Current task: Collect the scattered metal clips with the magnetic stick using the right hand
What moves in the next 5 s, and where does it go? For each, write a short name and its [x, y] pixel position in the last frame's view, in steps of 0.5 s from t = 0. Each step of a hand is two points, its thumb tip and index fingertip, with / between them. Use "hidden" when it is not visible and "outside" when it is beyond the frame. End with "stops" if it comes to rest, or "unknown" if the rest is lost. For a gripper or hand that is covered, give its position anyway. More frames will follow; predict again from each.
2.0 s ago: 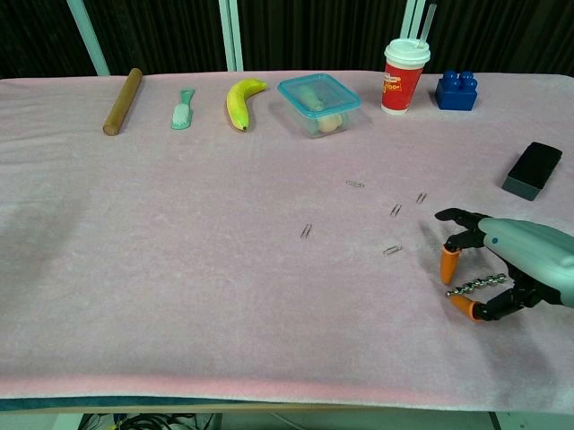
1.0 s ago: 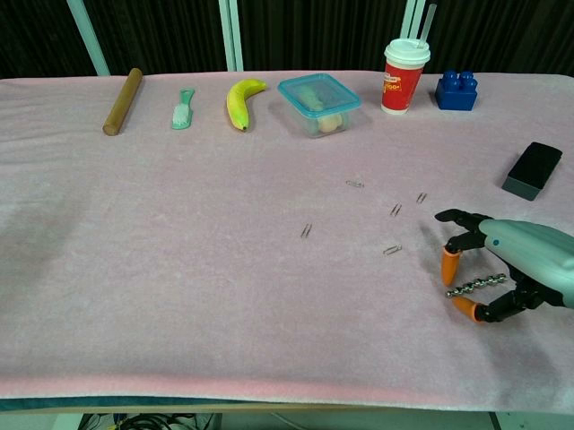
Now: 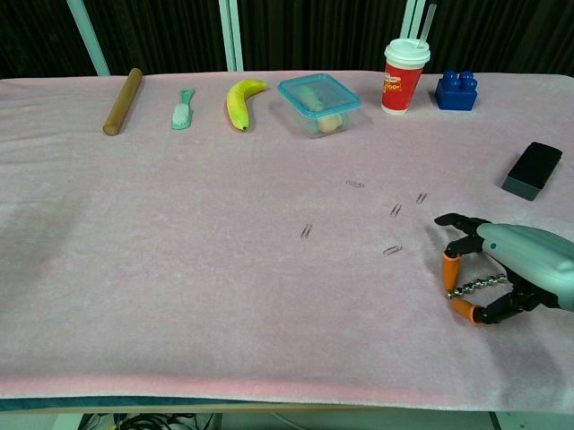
magnetic stick of metal beads: [477, 286] [480, 290] [481, 288] [478, 259] [453, 217] [383, 165] [342, 162] [351, 186] [366, 189] [378, 196] [378, 214]
right robot hand with orange fingertips: [452, 301]/[449, 289] [452, 300]/[452, 291] [451, 295]/[452, 286] [450, 264]/[450, 256] [429, 216]/[430, 208] [363, 146]/[366, 138] [326, 140]/[329, 133] [335, 165]/[339, 159] [352, 169]/[356, 162] [366, 178]/[369, 171] [365, 197]/[369, 190]

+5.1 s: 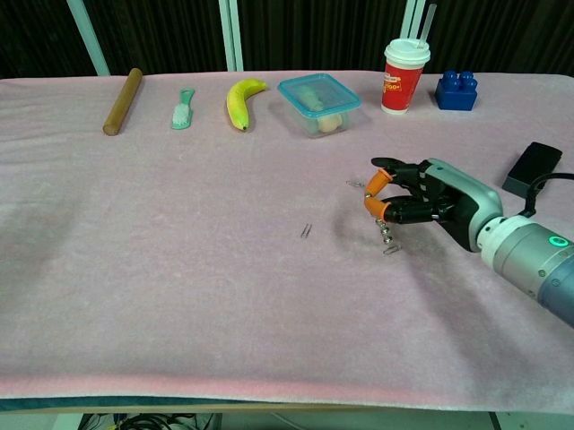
magnetic stick of metal beads: [378, 218] [382, 221] [384, 219] [359, 189] [301, 191] [289, 204] [289, 201] [357, 157] [387, 171] [390, 181] [386, 186]
metal paper clip: [392, 250] [391, 246] [390, 243] [370, 211] [315, 215] [303, 228] [303, 223] [369, 181] [397, 195] [398, 205] [394, 210]
metal paper clip: [307, 231] [307, 231] [307, 231] [307, 231] [307, 231] [305, 228] [305, 223] [372, 181] [400, 195] [401, 205] [396, 210]
right robot hand with orange fingertips: [365, 201]/[369, 193] [370, 204]/[373, 197] [371, 201]/[374, 193] [345, 171]/[349, 164] [285, 173]/[290, 166] [272, 185]/[276, 179] [272, 182]/[276, 176] [342, 138]/[346, 132] [374, 152]/[378, 146] [377, 162]/[381, 156] [374, 168]/[378, 161]

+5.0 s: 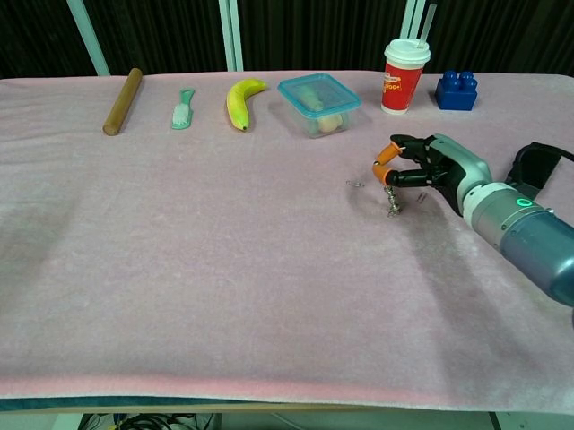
magnetic stick of metal beads: [386, 186] [370, 163] [342, 152] [339, 160] [348, 163] [354, 165] [352, 157] [370, 158] [398, 163] [412, 171] [416, 177]
metal paper clip: [394, 210] [379, 187] [353, 178] [350, 184] [358, 187] [363, 189] [361, 182] [379, 182] [406, 188] [419, 196] [423, 201]
metal paper clip: [396, 210] [383, 187] [356, 179] [352, 184] [361, 187] [366, 189] [364, 182] [382, 182] [408, 188] [422, 196] [426, 201]
metal paper clip: [393, 211] [378, 189] [351, 180] [349, 185] [357, 188] [362, 189] [360, 183] [378, 183] [405, 189] [418, 196] [422, 201]
metal paper clip: [355, 184] [355, 184] [355, 184] [355, 185] [360, 185] [364, 188] [362, 181] [381, 182] [407, 187] [420, 194] [424, 199]
right robot hand with orange fingertips: [374, 168]/[378, 161] [356, 145]/[361, 138] [328, 135]/[332, 128] [325, 143]/[329, 137] [334, 145]/[339, 140] [341, 146]/[345, 141] [339, 138]/[344, 133] [358, 138]/[363, 132] [387, 143]/[391, 137] [401, 151]/[406, 145] [405, 158]/[410, 152]

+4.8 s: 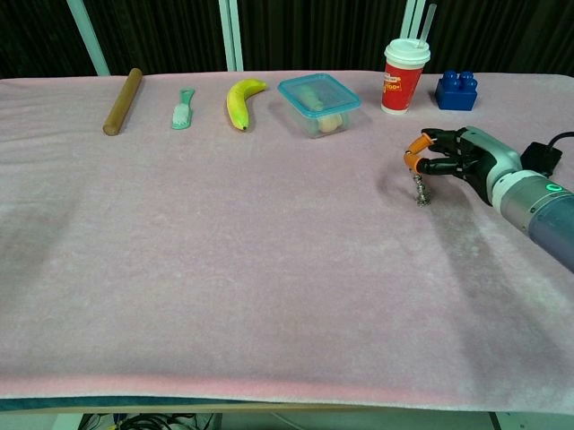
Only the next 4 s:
magnetic stick of metal beads: [415, 176] [416, 178] [411, 168] [414, 164] [436, 179] [450, 198] [453, 214] [448, 224] [448, 224]
metal paper clip: [422, 201] [424, 202] [418, 193] [425, 188] [453, 193] [473, 202] [477, 213] [475, 220] [475, 220]
metal paper clip: [425, 201] [427, 202] [420, 193] [427, 188] [456, 193] [475, 202] [480, 215] [479, 223] [479, 223]
metal paper clip: [422, 201] [423, 202] [417, 193] [424, 189] [452, 195] [473, 205] [477, 216] [477, 224] [477, 224]
metal paper clip: [423, 199] [425, 200] [419, 191] [426, 186] [455, 191] [473, 199] [476, 210] [474, 217] [474, 217]
metal paper clip: [422, 201] [424, 202] [418, 194] [425, 190] [454, 196] [475, 205] [479, 216] [480, 225] [480, 225]
right robot hand with orange fingertips: [405, 158]/[410, 151] [405, 159]/[410, 153] [401, 150]/[405, 143] [403, 145]/[407, 139] [418, 170]/[420, 164] [427, 200]/[427, 193] [431, 220]/[425, 202] [456, 216]/[428, 146] [531, 154]/[513, 62]

